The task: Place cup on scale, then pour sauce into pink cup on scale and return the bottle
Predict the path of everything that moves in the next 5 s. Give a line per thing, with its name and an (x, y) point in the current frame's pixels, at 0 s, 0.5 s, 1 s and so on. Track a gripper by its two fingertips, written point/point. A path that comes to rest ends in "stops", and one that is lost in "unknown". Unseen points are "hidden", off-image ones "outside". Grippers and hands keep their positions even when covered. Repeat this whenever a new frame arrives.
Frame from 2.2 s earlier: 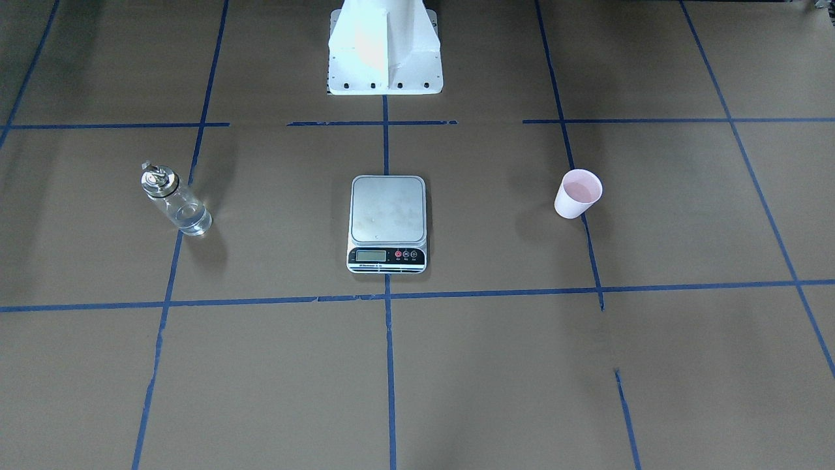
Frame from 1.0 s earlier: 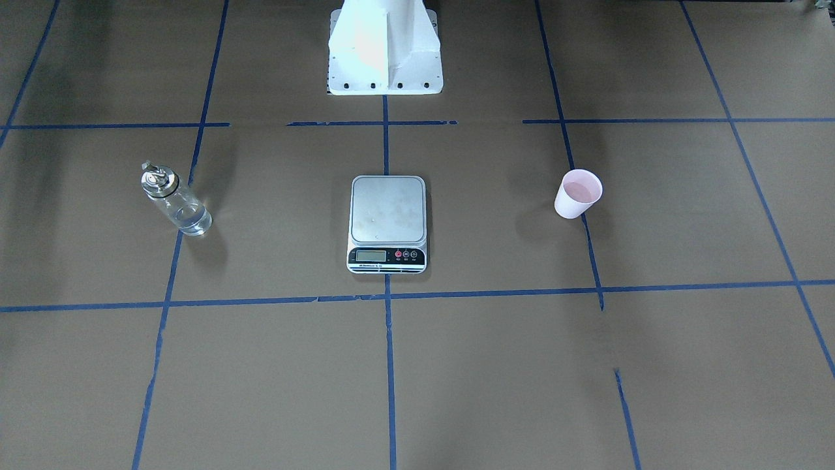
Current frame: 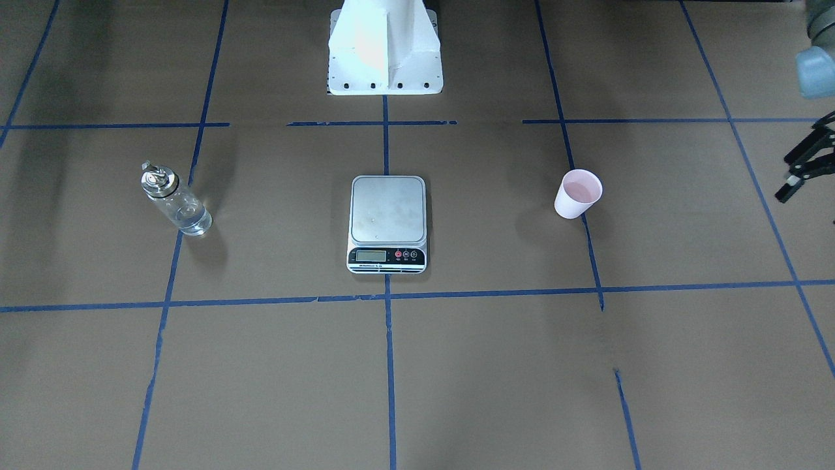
pink cup: (578, 193) (578, 193) (578, 193) (578, 193) (575, 192) (572, 191) (553, 191) (476, 194) (421, 196) (409, 196) (398, 197)
right gripper: (780, 198)/(834, 222) (717, 195)/(763, 212) (653, 192)/(693, 202) (590, 188)/(623, 192) (589, 188)/(612, 191) (589, 187)/(602, 189) (572, 187)/(577, 189) (496, 190)/(501, 191) (439, 192)/(446, 193) (423, 191)/(438, 192) (408, 190)/(430, 190)

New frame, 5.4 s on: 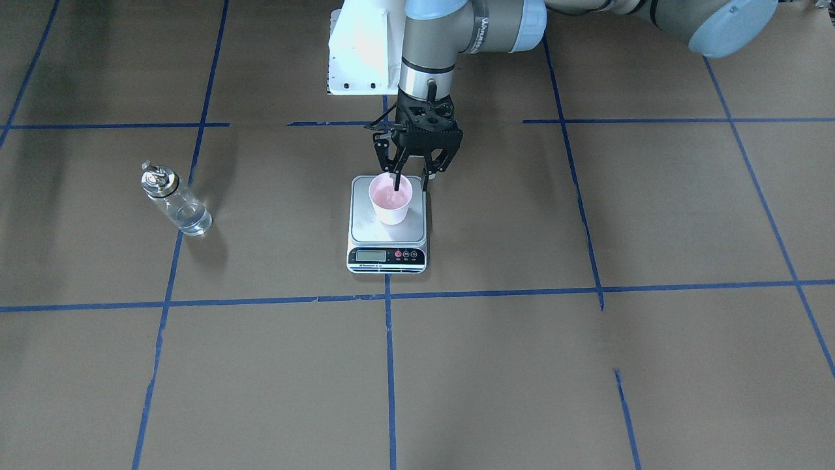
left gripper: outside outside (27, 171)/(83, 157) (90, 150)/(144, 138) (157, 132)/(210, 121) (159, 140)/(210, 129) (154, 155)/(209, 147) (149, 169)/(207, 164) (145, 183)/(206, 182) (146, 190)/(206, 188) (148, 197)/(206, 194)
right gripper: (397, 189)/(424, 189) (521, 190)/(569, 197) (646, 190)/(714, 204) outside outside outside outside outside outside outside outside

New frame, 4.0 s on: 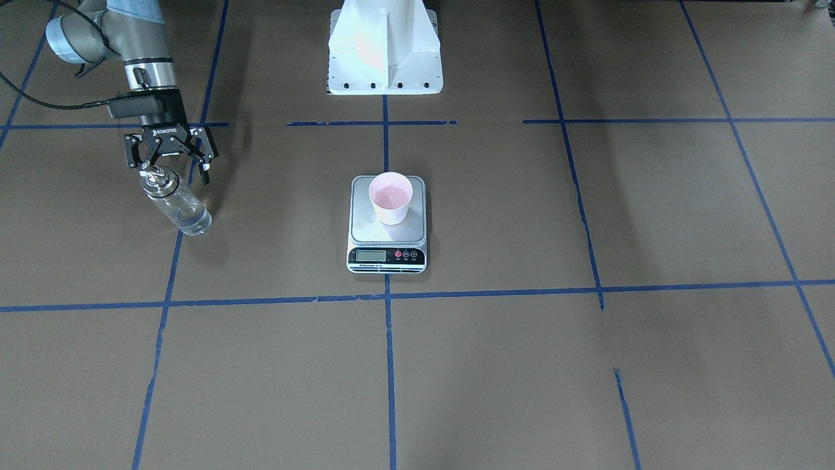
clear glass bottle with metal spout: (177, 201) (177, 201) (177, 201) (178, 201) (178, 201) (179, 201) (186, 202) (204, 205) (237, 214) (272, 202) (292, 200)
left gripper: (145, 183)/(206, 181) (146, 190)/(206, 188) (148, 197)/(206, 194) (150, 204)/(206, 200) (153, 210)/(204, 206) (157, 216)/(203, 212) (166, 220)/(210, 216) (183, 224)/(229, 220) (216, 233)/(260, 232) (250, 215)/(289, 221) (272, 208)/(304, 219)

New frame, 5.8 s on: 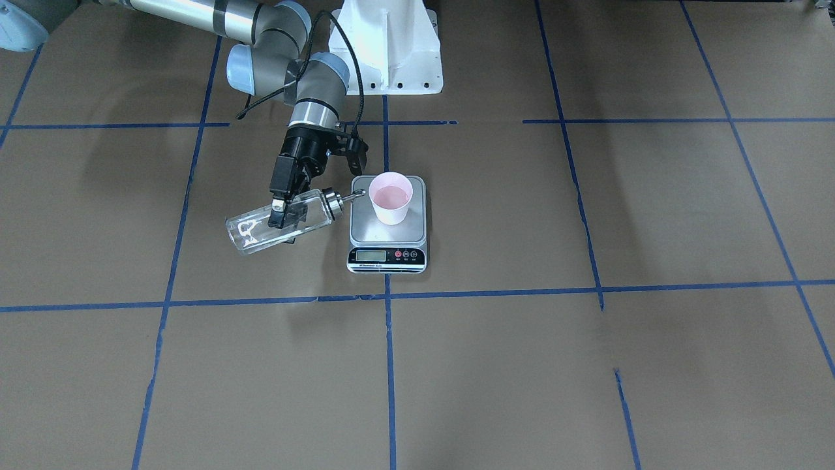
clear glass bottle with metal spout: (287, 219) (292, 215) (297, 210) (300, 206) (300, 206) (300, 206) (303, 204) (308, 201) (309, 195) (303, 185) (264, 188)
left gripper: (275, 226)/(292, 240) (282, 220)/(296, 235) (289, 213)/(299, 231) (294, 209)/(301, 227) (294, 209)/(301, 227) (294, 209)/(301, 227) (293, 208)/(308, 225) (293, 207)/(315, 222) (290, 205)/(322, 215) (281, 203)/(325, 202) (243, 206)/(288, 205)

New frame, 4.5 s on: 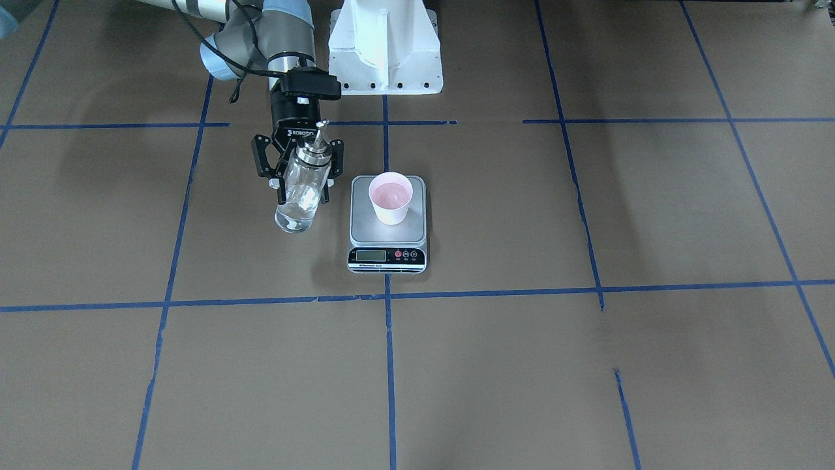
clear glass bottle with metal spout: (303, 184) (261, 188) (220, 193) (195, 195) (184, 196) (174, 197) (178, 197) (182, 197) stops
left gripper: (280, 202)/(325, 201) (241, 206)/(285, 205) (201, 210)/(246, 208) (177, 212)/(221, 211) (166, 213)/(210, 213) (155, 214)/(200, 214) (159, 213)/(202, 213) (162, 213)/(205, 213) (163, 213)/(206, 213) (162, 209)/(210, 209) (161, 206)/(214, 206)

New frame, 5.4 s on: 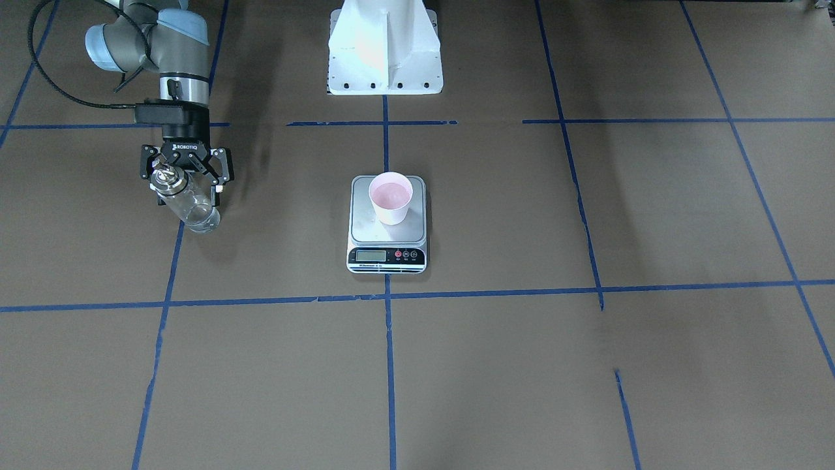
left gripper: (160, 204)/(217, 204) (165, 186)/(226, 185) (184, 165)/(243, 161) (211, 142)/(265, 135) (223, 141)/(278, 134) (213, 168)/(277, 165) (113, 208)/(189, 202) (1, 239)/(87, 228) outside outside outside

